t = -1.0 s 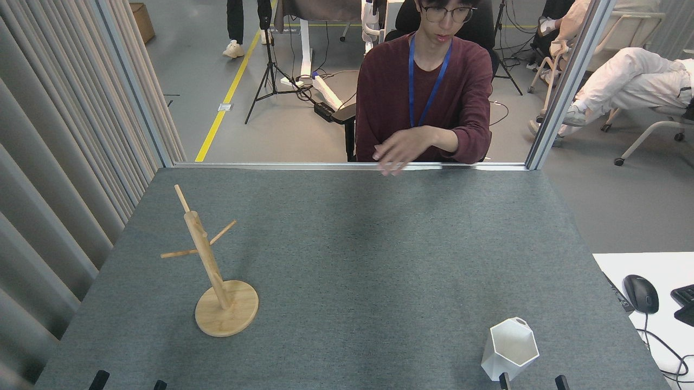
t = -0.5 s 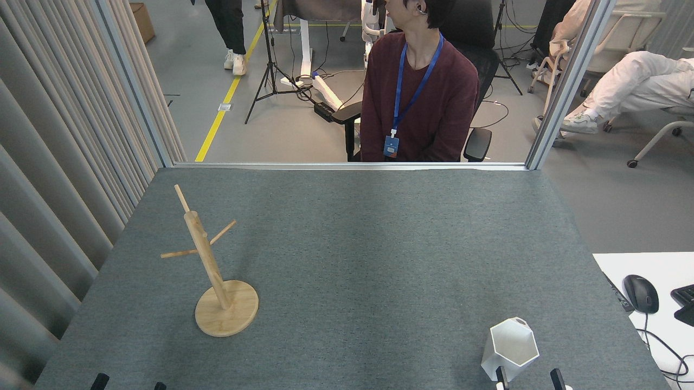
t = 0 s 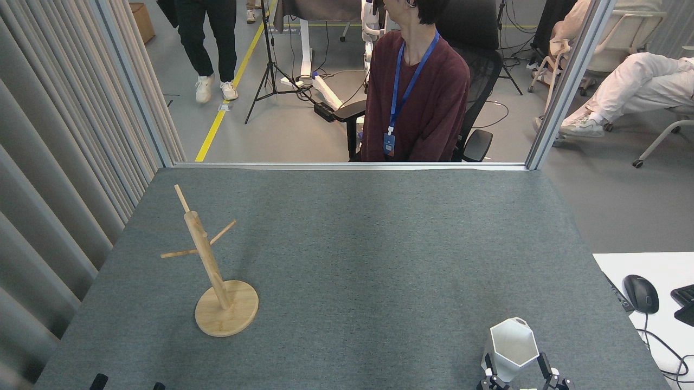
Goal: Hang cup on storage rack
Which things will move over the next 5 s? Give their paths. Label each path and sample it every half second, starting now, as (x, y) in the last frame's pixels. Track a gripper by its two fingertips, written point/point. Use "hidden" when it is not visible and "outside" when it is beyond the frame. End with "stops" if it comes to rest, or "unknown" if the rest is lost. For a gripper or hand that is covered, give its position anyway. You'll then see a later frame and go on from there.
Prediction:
white hexagonal cup: (509, 349) (509, 343) (434, 280) (344, 307) (327, 332) (315, 349) (315, 348) (273, 337) (189, 308) (132, 276) (176, 281)
robot's left gripper: (106, 372)/(159, 380) (105, 371)/(158, 379) (247, 342)/(289, 369) (316, 340)/(354, 376) (315, 338)/(353, 374) (330, 336)/(346, 351) (333, 336)/(342, 345) (307, 326)/(317, 333) (135, 293)/(148, 295) (132, 262)/(143, 266) (152, 265)/(195, 286)
robot's right gripper: (536, 352)/(488, 355) (515, 338)/(488, 340) (460, 267)/(432, 273) (337, 301)/(309, 318) (336, 328)/(307, 346) (324, 343)/(294, 363) (333, 333)/(280, 369) (468, 288)/(418, 288) (482, 339)/(432, 344) (477, 335)/(428, 339) (477, 336)/(428, 340)

